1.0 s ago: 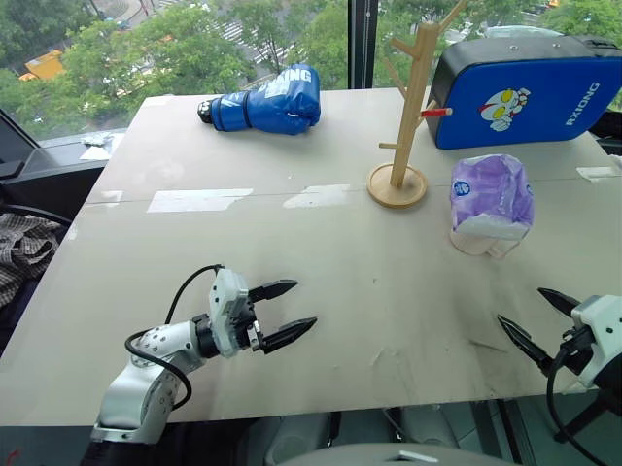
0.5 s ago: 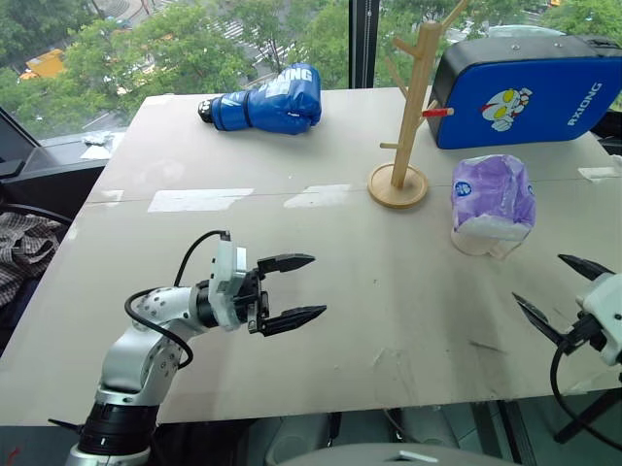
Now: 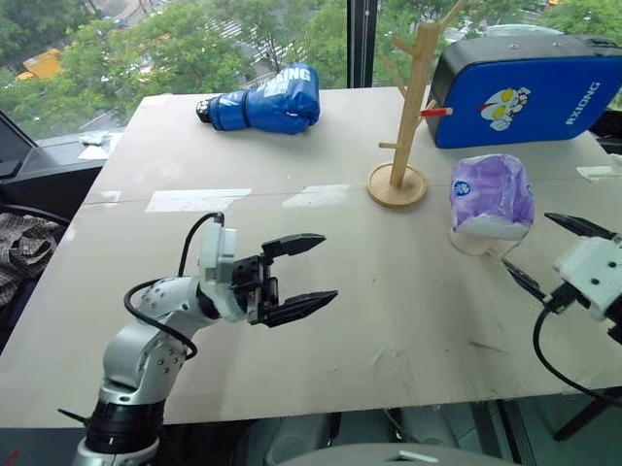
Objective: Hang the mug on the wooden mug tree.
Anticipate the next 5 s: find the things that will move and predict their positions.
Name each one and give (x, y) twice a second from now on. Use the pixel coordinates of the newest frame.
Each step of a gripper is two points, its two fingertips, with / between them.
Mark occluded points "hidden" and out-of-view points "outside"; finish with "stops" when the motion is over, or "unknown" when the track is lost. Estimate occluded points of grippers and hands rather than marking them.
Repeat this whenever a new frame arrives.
purple tissue pack: (492, 197) (492, 197) (495, 191) (516, 183) (588, 185) (582, 232) (582, 232) (579, 231) (572, 230) stops
pale pink mug: (489, 222) (489, 222) (489, 222) (489, 222) (489, 222) (489, 222) (489, 222) (486, 210) (477, 181) (443, 128) (421, 145)
left gripper: (326, 238)/(338, 292) (322, 232)/(336, 284) (332, 253)/(351, 311) (332, 251)/(352, 310) (345, 246)/(364, 308) (347, 255)/(363, 318) (344, 257)/(359, 317) (330, 253)/(348, 308) (301, 237)/(325, 282) (295, 230)/(324, 276) (328, 229)/(363, 276)
right gripper: (502, 258)/(544, 214) (478, 237)/(512, 190) (476, 226)/(498, 194) (500, 214)/(517, 204) (574, 213)/(591, 203) (549, 262)/(587, 243) (506, 256)/(534, 246) (502, 231)/(514, 224) (502, 182)/(509, 171) (468, 120)/(474, 108) (442, 130)/(447, 116)

